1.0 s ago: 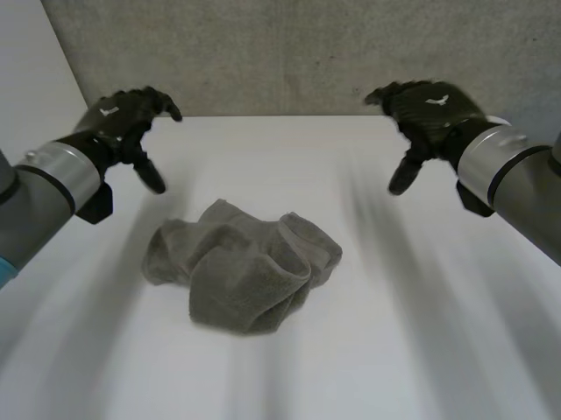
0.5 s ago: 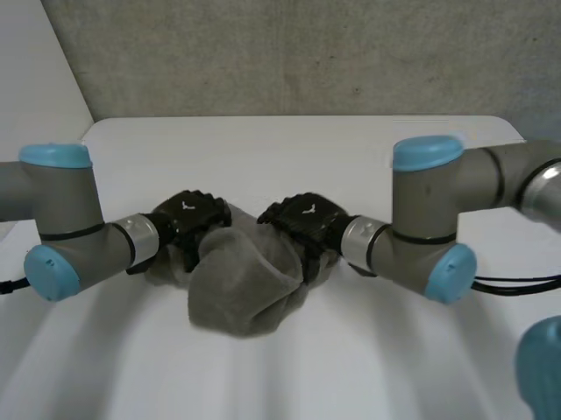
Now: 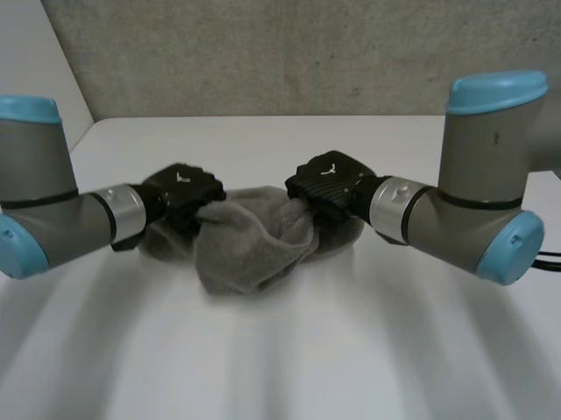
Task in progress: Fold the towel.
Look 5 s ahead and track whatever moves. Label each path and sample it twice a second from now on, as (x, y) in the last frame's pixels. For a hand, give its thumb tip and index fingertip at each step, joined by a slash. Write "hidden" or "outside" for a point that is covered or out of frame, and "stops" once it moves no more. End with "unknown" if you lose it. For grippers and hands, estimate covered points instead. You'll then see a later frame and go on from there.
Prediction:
gray towel: (249, 234) (241, 52) (302, 239) (303, 241) (297, 244) (275, 162) (263, 68) (272, 123) (281, 179) (289, 212) (294, 210)
left robot hand: (196, 228)/(222, 198) (167, 64)/(183, 26) (185, 238)/(192, 220) (189, 262)/(202, 238) (192, 273)/(206, 248) (180, 241)/(193, 216) outside outside outside (152, 250)/(164, 227) (146, 255)/(158, 231)
right robot hand: (317, 219)/(290, 195) (352, 66)/(331, 25) (376, 254)/(350, 224) (409, 270)/(379, 238) (405, 261)/(378, 235) (399, 213)/(375, 190) outside outside outside (444, 240)/(422, 214) (462, 230)/(447, 207)

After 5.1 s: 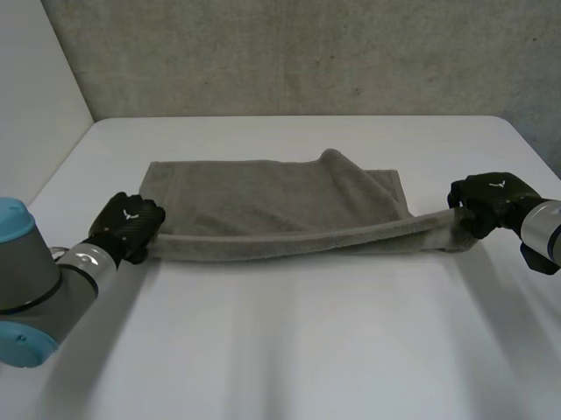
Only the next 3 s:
gray towel: (295, 209) (300, 190) (293, 127) (284, 104) (281, 173) (298, 193) (312, 210)
left robot hand: (145, 256)/(157, 232) (119, 182)/(129, 161) (102, 108)/(110, 89) outside (151, 167)/(159, 150) (149, 179)/(158, 163) (148, 188)/(157, 173)
right robot hand: (465, 228)/(451, 206) (488, 159)/(477, 141) (507, 92)/(494, 72) outside (421, 168)/(406, 148) (450, 172)/(435, 153) (472, 175)/(458, 157)

